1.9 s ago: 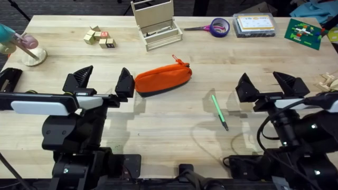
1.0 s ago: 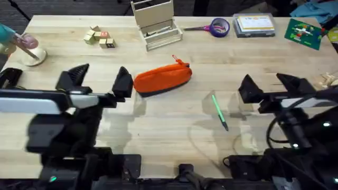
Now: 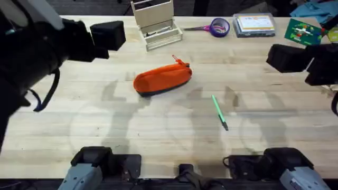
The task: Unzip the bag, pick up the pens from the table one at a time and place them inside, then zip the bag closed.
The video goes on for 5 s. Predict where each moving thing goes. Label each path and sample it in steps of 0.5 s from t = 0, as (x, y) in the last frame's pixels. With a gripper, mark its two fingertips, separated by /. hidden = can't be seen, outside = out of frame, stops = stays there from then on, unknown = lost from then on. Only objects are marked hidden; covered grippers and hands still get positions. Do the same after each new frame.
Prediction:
robot's left gripper: (74, 20)/(114, 23) (85, 32)/(121, 40) (107, 41)/(131, 69) (110, 44)/(131, 74) (123, 54)/(139, 80) (130, 63)/(140, 85) (137, 68)/(143, 89) (139, 73)/(144, 91) (142, 80)/(142, 81) stops
robot's right gripper: (275, 46)/(314, 45) (275, 46)/(313, 45) (274, 46)/(313, 45) (274, 45)/(313, 44) (274, 45)/(313, 44) (274, 45)/(313, 44) (274, 45)/(313, 44) (274, 45)/(313, 44) (274, 43)/(312, 43) (240, 44)/(267, 40) (204, 49)/(227, 42)

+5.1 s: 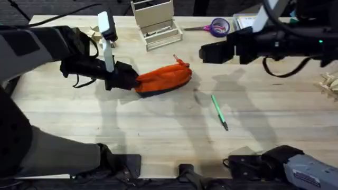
robot's right gripper: (200, 50)/(223, 43) (198, 49)/(220, 44) (196, 48)/(218, 45) (182, 51)/(202, 49) (168, 56)/(186, 52) (171, 62)/(181, 60) (176, 61)/(176, 61) (176, 56)/(176, 56) (163, 60)/(163, 60) (151, 63)/(151, 63) (138, 71)/(138, 71)

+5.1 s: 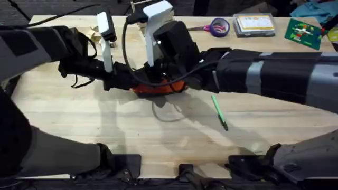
robot's left gripper: (140, 81)/(140, 81) (141, 81)/(141, 81) (140, 80)/(140, 80) (140, 78)/(141, 81) (139, 70)/(144, 89) (137, 65)/(143, 87) (132, 63)/(140, 91) stops
robot's right gripper: (135, 72)/(135, 72) (130, 71)/(130, 71) (122, 72)/(142, 60) (142, 71)/(161, 56) (156, 71)/(175, 54) (161, 72)/(178, 50) (168, 74)/(180, 44) (172, 74)/(174, 39) (173, 56)/(173, 56) (168, 67)/(168, 67) (166, 72)/(166, 72)

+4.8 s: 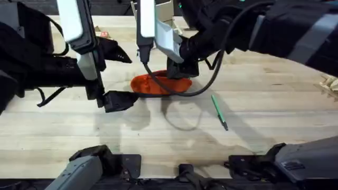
robot's right gripper: (165, 72)/(165, 72) (166, 72)/(166, 72) (166, 77)/(166, 77) (166, 88)/(166, 66) (166, 88)/(166, 65) (168, 81)/(172, 54) (186, 84)/(194, 53) (229, 83)/(251, 52) (249, 83)/(279, 61) (233, 94)/(259, 82) (228, 91)/(253, 82)

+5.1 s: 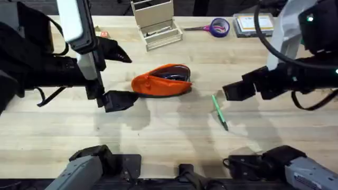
green pen with black tip: (220, 112) (220, 112) (220, 112) (220, 112) (220, 112) (220, 112) (220, 112) (221, 112) (220, 104) (214, 74) (205, 72)
robot's right gripper: (227, 89)/(252, 80) (219, 96)/(241, 86) (210, 102)/(231, 92) (207, 101)/(227, 93) (208, 103)/(229, 96) (208, 105)/(228, 97) (207, 106)/(226, 96) (212, 103)/(218, 99) (214, 96)/(214, 96) (207, 63)/(207, 63) (190, 69)/(190, 68)

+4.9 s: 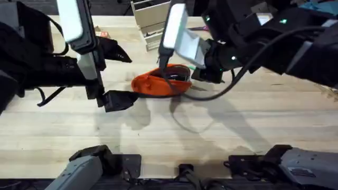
green pen with black tip: (205, 72) hidden hidden hidden hidden hidden hidden hidden hidden (164, 78) (164, 78)
robot's left gripper: (132, 61)/(140, 91) (132, 61)/(140, 91) (132, 61)/(140, 91) (132, 61)/(140, 91) (132, 61)/(140, 91) (132, 61)/(140, 91) (132, 61)/(140, 91) (132, 61)/(140, 91) (125, 61)/(135, 89) (110, 61)/(121, 90) (118, 70)/(123, 96)
robot's right gripper: (194, 69)/(194, 69) (179, 71)/(179, 71) (170, 71)/(170, 71) (155, 74)/(155, 74) (154, 78)/(154, 77) (157, 75)/(157, 75) (158, 87)/(157, 62) (155, 81)/(159, 55) (158, 76)/(169, 47) (163, 74)/(181, 46) (164, 67)/(187, 42)

